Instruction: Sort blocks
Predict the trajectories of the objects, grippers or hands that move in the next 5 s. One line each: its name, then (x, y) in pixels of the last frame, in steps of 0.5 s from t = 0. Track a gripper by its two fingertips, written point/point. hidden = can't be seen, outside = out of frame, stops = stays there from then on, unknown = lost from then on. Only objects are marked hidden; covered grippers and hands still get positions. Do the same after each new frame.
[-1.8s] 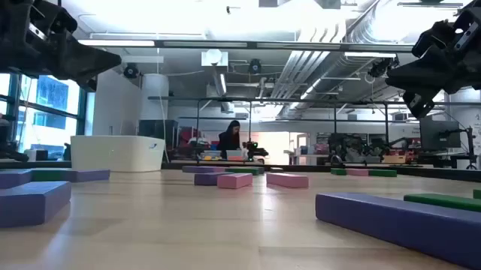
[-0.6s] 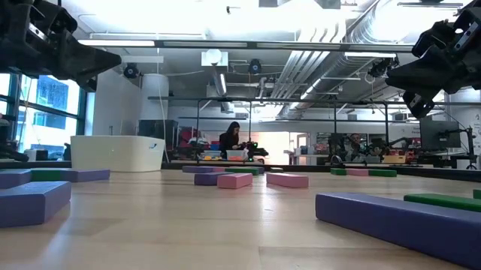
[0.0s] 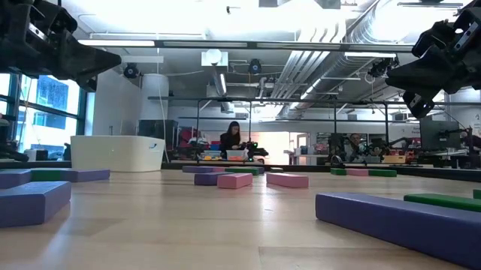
purple block: (86, 175) (86, 175) (86, 175) (86, 175) (86, 175) (86, 175) (86, 175) (86, 175) (86, 175) (90, 175) (105, 176)
robot's left gripper: (120, 60)/(120, 60) (120, 60)/(120, 60) (116, 12)/(116, 12) (151, 25)/(151, 25) (194, 12)/(194, 12) (98, 98)/(106, 92) (77, 141)/(102, 141) (82, 166)/(112, 170) (78, 165)/(111, 170) (79, 174)/(114, 179) (92, 180)/(126, 181)
robot's right gripper: (385, 83)/(385, 83) (385, 83)/(385, 83) (385, 83)/(385, 83) (385, 83)/(385, 83) (378, 57)/(378, 57) (371, 27)/(371, 27) (355, 29)/(355, 29) (351, 37)/(351, 37) (351, 39)/(351, 39) (350, 43)/(350, 43) (350, 44)/(350, 44)

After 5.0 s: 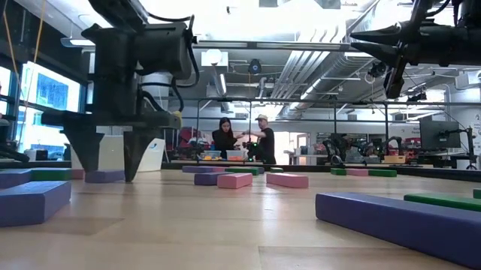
purple block: (105, 176) (119, 150) (128, 133) hidden hidden hidden hidden hidden hidden hidden hidden
purple block: (403, 226) (403, 226) (403, 226) (403, 226) (403, 226) (403, 226) (403, 226) (403, 226) (401, 222) (399, 221) (395, 234)
robot's left gripper: (92, 180)/(126, 181) (113, 178)/(120, 178) (67, 37)/(69, 28) outside outside (154, 2)/outside outside outside stops
robot's right gripper: (350, 44)/(350, 44) (349, 44)/(349, 44) (349, 44)/(349, 44) (349, 45)/(349, 45) (350, 42)/(350, 42) outside (310, 17)/(315, 48) (342, 103)/(376, 124) (349, 228)/(385, 220) (344, 188)/(373, 184) (347, 241)/(378, 231)

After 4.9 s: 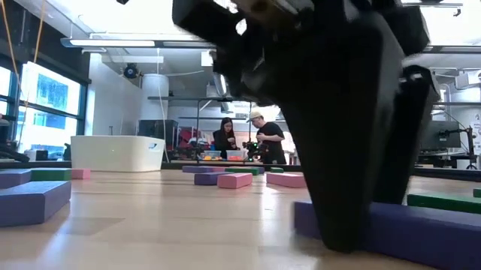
robot's right gripper: (343, 236)/(374, 227) (354, 223)/(356, 222) outside outside outside outside outside outside outside outside outside

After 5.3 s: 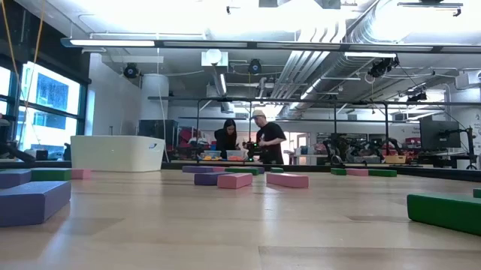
purple block: (32, 203) (32, 203) (32, 203) (33, 203) (37, 203) (86, 139) hidden hidden hidden hidden hidden
robot's left gripper: outside outside (95, 120)/(10, 115) (88, 160)/(3, 157) (85, 202)/outside (88, 145)/(75, 143) outside outside outside outside outside

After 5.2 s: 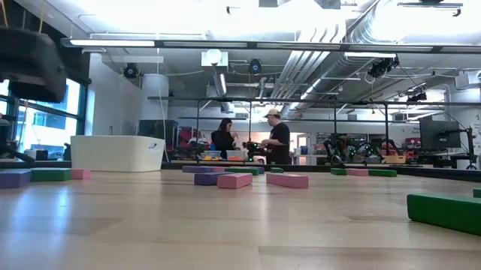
purple block: (13, 178) (13, 178) (13, 178) (13, 178) (13, 178) (13, 178) (13, 178) (13, 178) (30, 178) (27, 109) (15, 39)
robot's left gripper: outside outside outside outside outside (10, 26)/outside (51, 141)/outside (34, 166)/outside (42, 188)/outside (89, 104)/(81, 102) outside

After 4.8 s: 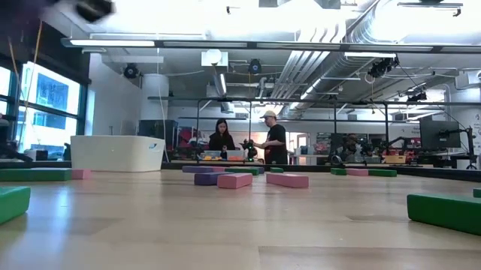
purple block: (213, 178) (213, 178) (213, 178) (201, 177) (181, 175) (169, 173) (169, 173) (151, 106) (125, 6) hidden hidden
robot's left gripper: (2, 18)/outside outside outside (213, 116)/(221, 105) (211, 179)/(225, 178) (198, 184)/(205, 187) (155, 181)/(155, 188) (170, 133)/(170, 133) outside outside outside

